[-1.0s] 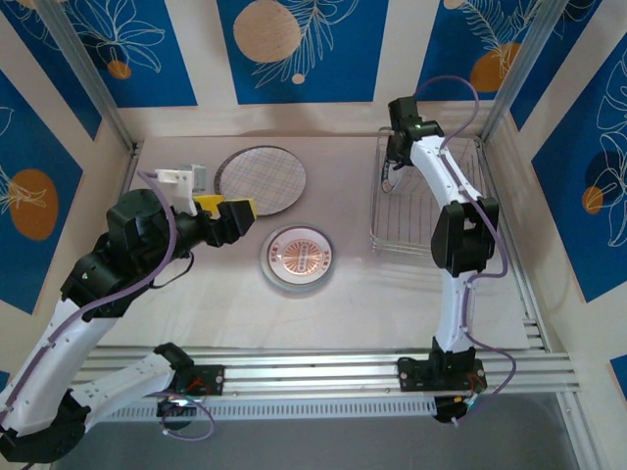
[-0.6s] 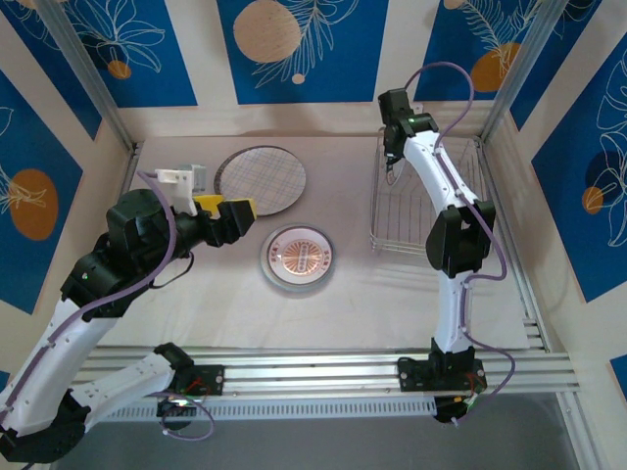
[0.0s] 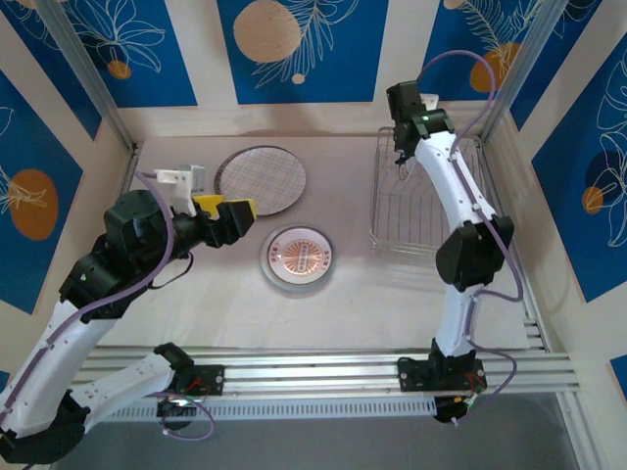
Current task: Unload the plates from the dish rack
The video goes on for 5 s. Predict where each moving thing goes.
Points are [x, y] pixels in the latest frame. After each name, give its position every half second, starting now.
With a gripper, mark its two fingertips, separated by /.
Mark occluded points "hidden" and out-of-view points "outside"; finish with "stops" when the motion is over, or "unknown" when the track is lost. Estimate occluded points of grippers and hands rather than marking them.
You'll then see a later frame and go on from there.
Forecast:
white plate with green rim: [409, 153] [416, 156] [408, 177] [382, 205] [352, 215] [340, 217] [330, 219] [325, 223] [316, 228] [304, 240] [297, 251]
robot's left gripper: [225, 198]/[253, 202] [236, 199]/[262, 202] [256, 214]/[278, 213] [279, 239]/[295, 231] [299, 247]/[308, 235] [303, 238]/[308, 228] [305, 235]/[307, 230] [303, 234]/[303, 234] [294, 239]/[295, 239] [282, 250]/[282, 249] [279, 262]/[280, 262]
robot's right gripper: [423, 141]/[425, 141] [435, 145]/[438, 146] [434, 178]/[436, 179] [407, 209]/[409, 210] [379, 216]/[381, 218] [363, 217]/[364, 219] [355, 219]/[357, 220] [350, 219]/[356, 224] [362, 219]/[378, 226] [366, 246]/[384, 236] [361, 256]/[378, 239]

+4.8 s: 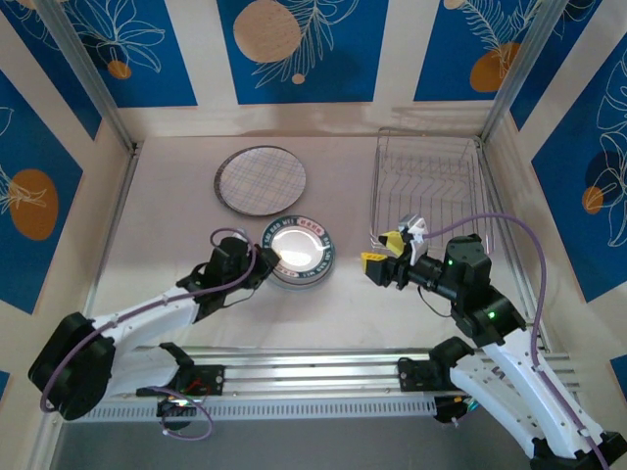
robot's left gripper: [278, 257]/[279, 257] [279, 267]/[280, 266] [280, 268]/[282, 266] [276, 273]/[284, 265] [274, 273]/[287, 263] [268, 275]/[290, 259] [256, 270]/[285, 252] [220, 255]/[255, 242] [183, 249]/[221, 244] [171, 245]/[207, 244] [175, 233]/[210, 232]
robot's right gripper: [362, 254]/[379, 238] [361, 257]/[378, 239] [361, 257]/[378, 240] [361, 257]/[378, 240] [360, 257]/[378, 240] [364, 255]/[383, 240] [379, 225]/[414, 218] [419, 213]/[452, 225] [412, 221]/[444, 228] [398, 218]/[428, 218] [393, 218]/[423, 215]

